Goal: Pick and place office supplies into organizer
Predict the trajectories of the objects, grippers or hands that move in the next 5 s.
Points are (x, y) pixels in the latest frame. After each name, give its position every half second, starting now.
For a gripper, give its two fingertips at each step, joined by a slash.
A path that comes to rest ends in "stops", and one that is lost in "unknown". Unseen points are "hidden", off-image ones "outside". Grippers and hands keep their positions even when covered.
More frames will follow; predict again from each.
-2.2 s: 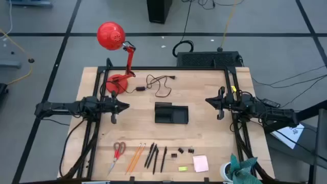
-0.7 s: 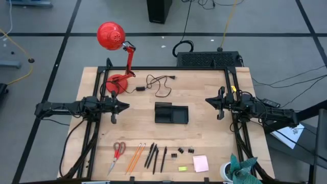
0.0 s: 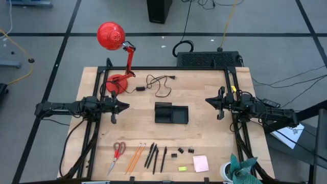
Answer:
robot's right gripper: (205, 101)/(205, 101) (205, 101)/(205, 101) (205, 101)/(205, 101) (205, 101)/(205, 101) (205, 101)/(205, 101) (205, 101)/(205, 101) (205, 103)/(205, 103) (201, 112)/(201, 109) (191, 126)/(190, 119) (189, 147)/(187, 139) (192, 151)/(191, 143)

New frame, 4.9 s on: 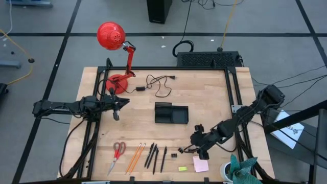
black binder clip: (191, 151) (191, 151) (191, 151) (190, 149) (185, 145) (175, 129) (167, 117) stops
robot's right gripper: (192, 151)/(191, 143) (192, 152)/(191, 144) (191, 153)/(190, 146) (190, 150)/(190, 149) (188, 149)/(188, 149) (173, 129)/(173, 129) (165, 119)/(165, 119) (163, 117)/(163, 117) (164, 119)/(164, 119) (164, 120)/(164, 118) (168, 128)/(168, 125)

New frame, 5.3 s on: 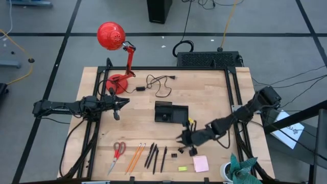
black binder clip: (181, 150) (181, 151) (181, 151) (181, 151) (181, 151) (181, 151) (181, 151) (181, 151) (179, 146) (173, 134) (166, 116)
robot's right gripper: (177, 143)/(176, 140) (183, 146)/(183, 144) (183, 149)/(183, 146) (185, 149)/(184, 147) (184, 151)/(184, 148) (183, 151)/(183, 147) (182, 152)/(182, 148) (182, 154)/(182, 150) (181, 151)/(181, 151) (175, 134)/(175, 134) (168, 119)/(168, 119)

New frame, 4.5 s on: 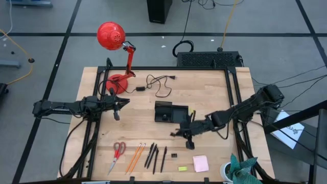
black binder clip: (173, 134) (166, 116) stops
robot's right gripper: (175, 134)/(175, 134) (168, 119)/(168, 119) (164, 117)/(164, 117) (165, 118)/(165, 118) (164, 119)/(164, 117) (167, 125)/(167, 122) (180, 156)/(178, 152) (174, 159)/(172, 155) (173, 163)/(171, 159) (174, 161)/(172, 157) (174, 159)/(173, 155)

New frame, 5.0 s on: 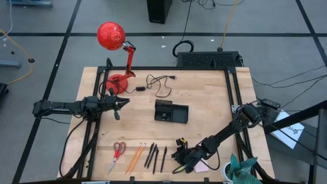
black binder clip: (174, 155) (173, 155) (169, 143) (164, 131) (161, 120) (159, 112) stops
robot's right gripper: (174, 159)/(173, 155) (173, 160)/(172, 156) (173, 157)/(173, 157) (164, 140)/(164, 139) (160, 118)/(160, 118) (160, 115)/(160, 115) (161, 115)/(161, 115) (160, 117)/(161, 113) (158, 116)/(159, 112) (170, 155)/(168, 150) (181, 170)/(179, 164)

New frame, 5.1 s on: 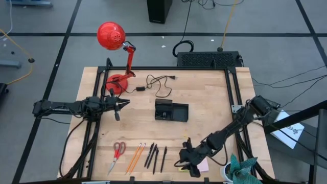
yellow-green eraser: (183, 169) (183, 169) (183, 169) (183, 168) (182, 168) (178, 162) (173, 149) (165, 127) (163, 115) stops
robot's right gripper: (182, 170)/(181, 164) (183, 173)/(181, 165) (182, 175)/(180, 167) (184, 173)/(182, 165) (182, 169)/(181, 166) (178, 165)/(178, 163) (170, 149)/(170, 147) (163, 125)/(163, 122) (163, 115)/(163, 113) stops

